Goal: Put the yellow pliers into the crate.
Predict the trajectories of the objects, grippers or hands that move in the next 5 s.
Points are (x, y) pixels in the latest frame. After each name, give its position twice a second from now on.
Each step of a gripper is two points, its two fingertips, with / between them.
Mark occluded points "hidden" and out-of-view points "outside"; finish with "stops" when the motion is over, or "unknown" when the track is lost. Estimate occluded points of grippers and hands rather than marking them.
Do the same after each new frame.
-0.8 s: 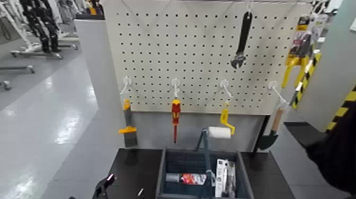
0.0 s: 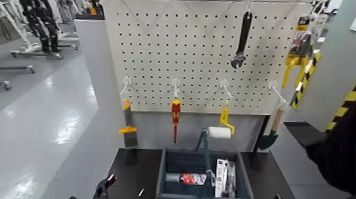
robot's left gripper: (115, 179)/(144, 193) (115, 179)/(144, 193) (115, 179)/(144, 193) (116, 178)/(145, 192) (118, 176)/(146, 191) (119, 175)/(147, 190) (120, 174)/(148, 189) stops
robot's right gripper: outside/(277, 198) (267, 185)/(304, 183) (294, 158)/(329, 156) (308, 123)/(341, 120) (310, 94)/(339, 88) (303, 77)/(324, 69) (297, 66)/(310, 60) (283, 62)/(292, 57) (279, 56)/(282, 54) (279, 54)/(280, 53) (280, 52)/(281, 51)

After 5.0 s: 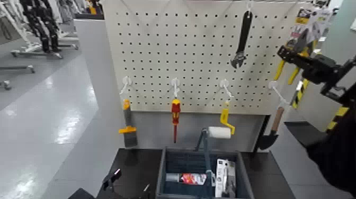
yellow pliers in packaging: (301, 43) (307, 35) (278, 53) (260, 83) (251, 113) (242, 142) (231, 150) (209, 168) (192, 178) (186, 181) (186, 181)
robot's right gripper: (280, 52)/(281, 51) (285, 44)/(285, 43) (257, 62)/(257, 61) (240, 91)/(241, 91) (231, 125)/(231, 125) (227, 148)/(228, 147) (218, 153)/(219, 153) (213, 156)/(218, 153) (215, 158)/(227, 149) (218, 153)/(233, 144) (234, 162)/(261, 157)

